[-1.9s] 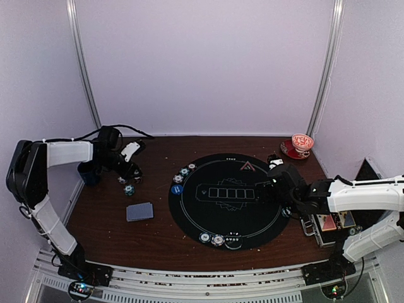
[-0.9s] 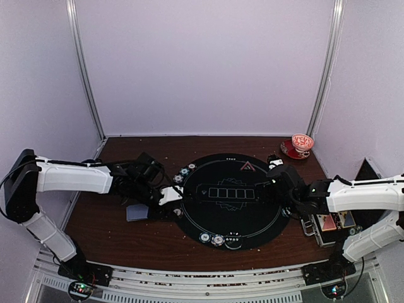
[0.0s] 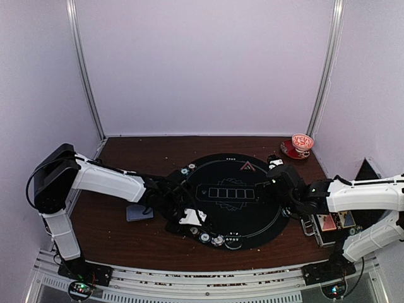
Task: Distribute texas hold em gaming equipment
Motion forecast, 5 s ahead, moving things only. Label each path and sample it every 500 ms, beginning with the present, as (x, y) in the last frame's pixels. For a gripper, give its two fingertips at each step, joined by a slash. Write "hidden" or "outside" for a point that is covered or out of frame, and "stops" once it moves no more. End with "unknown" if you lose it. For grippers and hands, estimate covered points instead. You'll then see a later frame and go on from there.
black and red poker chips: hidden hidden hidden (138, 177) (138, 177) (138, 177) (138, 177) (138, 177) (138, 177) (138, 174) (156, 173)
left gripper: (191, 235)/(197, 227) (189, 235)/(197, 227) (183, 233)/(195, 219) (148, 187)/(168, 178) (134, 181)/(148, 174) (131, 181)/(142, 175) (133, 182)/(143, 176) (134, 182)/(143, 177) (134, 181)/(142, 177) (135, 178)/(142, 173) (153, 177)/(160, 172)

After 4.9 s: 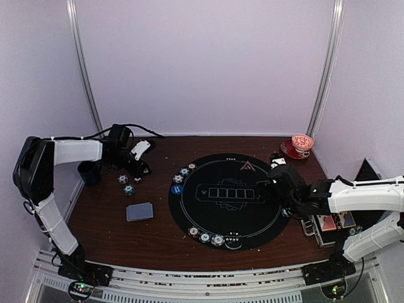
black and red poker chips: (146, 171) (198, 181) (239, 205) (238, 211) (237, 213) (237, 213) hidden hidden hidden hidden hidden
left gripper: (143, 175)/(150, 170) (195, 185)/(202, 179) (235, 209)/(243, 202) (235, 216)/(242, 208) (232, 217)/(245, 205) (171, 163)/(187, 154) (139, 182)/(152, 172) stops
right gripper: (259, 199)/(258, 184) (276, 189)/(278, 172) (288, 183)/(291, 165) (288, 182)/(291, 165) (285, 182)/(287, 165) (250, 199)/(249, 182) (228, 222)/(226, 204) (227, 224)/(226, 207) (228, 225)/(230, 209) (232, 224)/(235, 209) (236, 222)/(238, 211)

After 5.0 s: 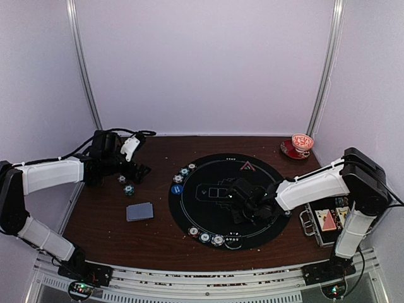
left gripper: (138, 182)/(151, 170) (138, 182)/(151, 170) (138, 182)/(151, 170) (138, 182)/(151, 170) (138, 182)/(151, 170) (137, 182)/(150, 170) (132, 183)/(146, 171) (125, 191)/(140, 182) (121, 202)/(137, 195) (118, 208)/(135, 202) (117, 215)/(134, 211)
right gripper: (237, 222)/(239, 211) (254, 225)/(256, 214) (270, 229)/(274, 217) (278, 232)/(282, 218) (278, 232)/(283, 218) (275, 230)/(278, 214) (252, 218)/(252, 200) (211, 209)/(209, 189) (175, 215)/(170, 195) (174, 214)/(169, 194) (169, 208)/(163, 193)

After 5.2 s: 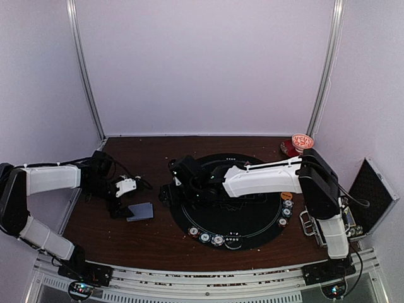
left gripper: (116, 218)/(133, 214) (117, 219)/(134, 216) (118, 220)/(135, 218) (120, 221)/(137, 220) (116, 216)/(134, 213) (110, 212)/(128, 206) (105, 215)/(120, 208) (106, 218)/(121, 212) stops
right gripper: (166, 206)/(160, 193) (161, 211)/(156, 199) (156, 216)/(151, 205) (156, 212)/(151, 199) (155, 211)/(150, 199) (155, 213)/(151, 201) (158, 215)/(154, 202) (156, 218)/(152, 206) (152, 222)/(148, 208) stops

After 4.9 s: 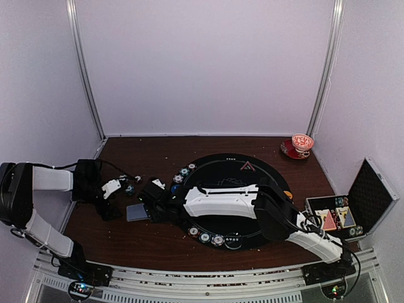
left gripper: (107, 220)/(122, 215) (107, 220)/(122, 215) (107, 219)/(122, 213) (106, 217)/(122, 211) (99, 202)/(116, 194) (107, 211)/(126, 210) (116, 214)/(134, 216) (123, 220)/(137, 220) (129, 222)/(137, 212) (132, 223)/(136, 208) (134, 223)/(135, 206)
right gripper: (151, 222)/(146, 207) (150, 222)/(145, 206) (149, 222)/(144, 207) (148, 222)/(143, 207) (152, 220)/(149, 202) (176, 215)/(172, 199) (186, 220)/(181, 203) (188, 220)/(184, 203) (189, 221)/(184, 203) stops

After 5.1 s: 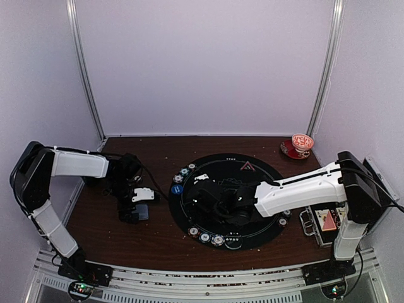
left gripper: (134, 223)/(134, 206) (134, 222)/(133, 205) (134, 220)/(133, 204) stops
right gripper: (191, 222)/(187, 205) (191, 222)/(187, 205) (191, 222)/(187, 205) (184, 227)/(179, 211) (171, 222)/(163, 211) (166, 219)/(160, 213) (159, 214)/(156, 209) (149, 211)/(147, 206) (144, 208)/(142, 202) stops

